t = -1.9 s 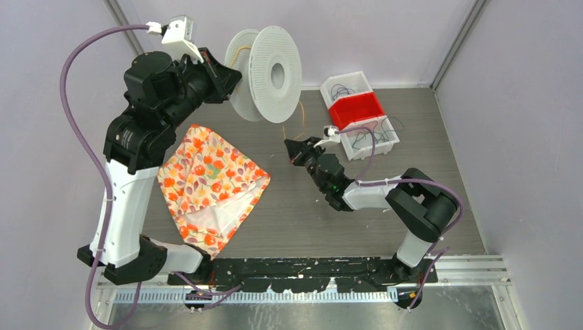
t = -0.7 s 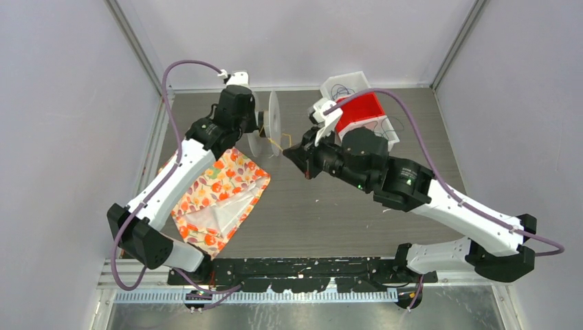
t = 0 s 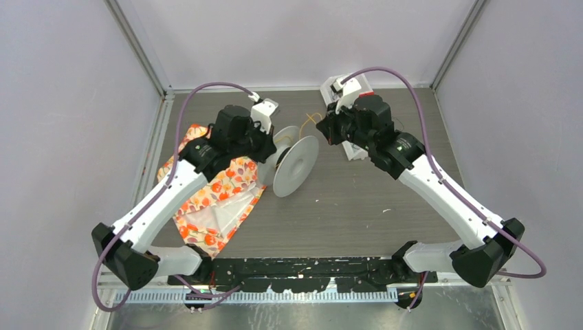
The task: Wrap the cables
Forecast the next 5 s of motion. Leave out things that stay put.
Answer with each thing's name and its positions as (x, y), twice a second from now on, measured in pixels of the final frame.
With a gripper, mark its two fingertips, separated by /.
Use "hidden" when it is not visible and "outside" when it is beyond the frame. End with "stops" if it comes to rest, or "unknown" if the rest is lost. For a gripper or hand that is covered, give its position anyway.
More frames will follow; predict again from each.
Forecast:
white plastic spool: (288, 161) (289, 168) (292, 172) (298, 159) (299, 140) (293, 137) (286, 139) (279, 133) (287, 156) (289, 138) (285, 110)
thin yellow cable: (299, 137) (303, 147) (309, 154) (315, 158) (311, 158) (297, 153) (284, 145) (278, 135) (285, 148) (284, 135) (274, 93)
robot's left gripper: (274, 148)/(275, 149) (278, 153)/(279, 154) (281, 155)/(282, 155) (282, 141)/(282, 141) (283, 129)/(284, 128) (270, 129)/(270, 128) (268, 129)/(269, 128) (263, 124)/(264, 124) (269, 147)/(270, 147) (277, 124)/(278, 124) (261, 83)/(262, 83)
robot's right gripper: (318, 126)/(318, 126) (322, 148)/(322, 148) (329, 164)/(329, 164) (332, 177)/(332, 177) (322, 182)/(322, 182) (303, 173)/(303, 173) (288, 166)/(288, 166) (284, 151)/(285, 152) (292, 146)/(296, 149) (338, 141)/(356, 143) (337, 149)/(358, 146)

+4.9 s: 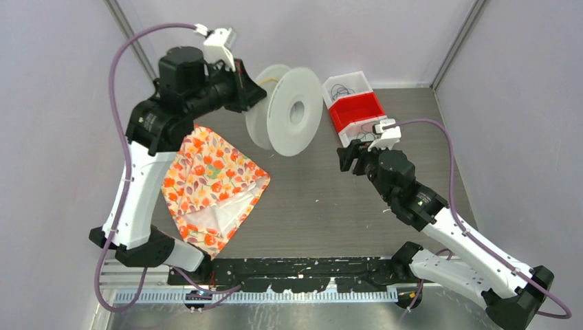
white plastic spool: (284, 109) (291, 115) (298, 108) (302, 108) (301, 105) (300, 102) (298, 98) stops
thin yellow cable: (274, 93) hidden hidden hidden hidden (299, 115) (297, 110) (296, 107) (295, 106) (299, 106) (305, 107)
robot's left gripper: (264, 91)/(265, 91) (269, 99)/(269, 99) (277, 98)/(277, 98) (284, 102)/(284, 101) (280, 95)/(279, 94) (277, 100)/(277, 99) stops
robot's right gripper: (339, 149)/(359, 147) (337, 142)/(356, 144) (343, 146)/(356, 153) (343, 145)/(356, 150) (341, 128)/(354, 131) (327, 103)/(325, 112) (291, 105)/(289, 114) (277, 105)/(278, 109) (272, 101)/(272, 105) (274, 100)/(274, 100) (338, 106)/(338, 106)

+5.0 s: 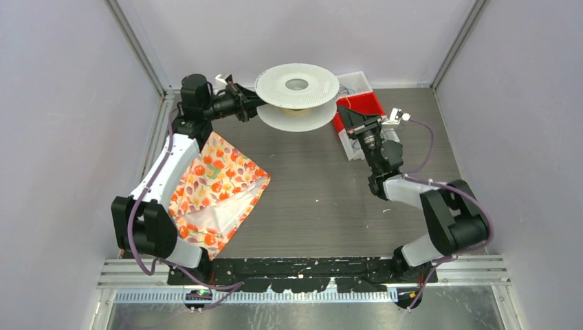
white plastic spool: (297, 98) (297, 109) (292, 114) (284, 114) (280, 113) (290, 121) (302, 138) (310, 148) (314, 147) stops
thin yellow cable: (305, 108) (313, 117) (298, 129) (281, 131) (273, 128) (281, 138) hidden hidden hidden hidden hidden
robot's left gripper: (275, 100)/(275, 99) (273, 111)/(273, 110) (268, 113)/(269, 112) (260, 114)/(260, 113) (256, 113)/(257, 112) (269, 130)/(269, 129) (282, 149)/(282, 149) (292, 153)/(292, 153) (297, 156)/(297, 155) stops
robot's right gripper: (338, 107)/(338, 107) (347, 115)/(347, 115) (307, 143)/(307, 143) (284, 134)/(284, 134) (274, 135)/(274, 135) (285, 144)/(285, 144) (307, 164)/(307, 164) (314, 165)/(314, 165) (308, 161)/(308, 161) (309, 158)/(307, 164) (314, 162)/(311, 169)

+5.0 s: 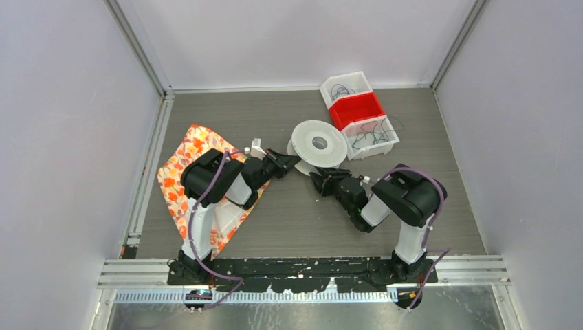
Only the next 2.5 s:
white plastic spool: (317, 149) (318, 151) (306, 145) (304, 133) (315, 132) (315, 132)
robot's left gripper: (300, 158)/(300, 157) (299, 159)/(299, 158) (289, 154)/(289, 153) (274, 145)/(277, 131) (247, 145)/(258, 129) (211, 137)/(236, 126)
robot's right gripper: (314, 163)/(311, 170) (338, 159)/(327, 177) (409, 173)/(404, 195) (421, 182)/(425, 206) (421, 180)/(427, 204) (404, 149)/(433, 168)

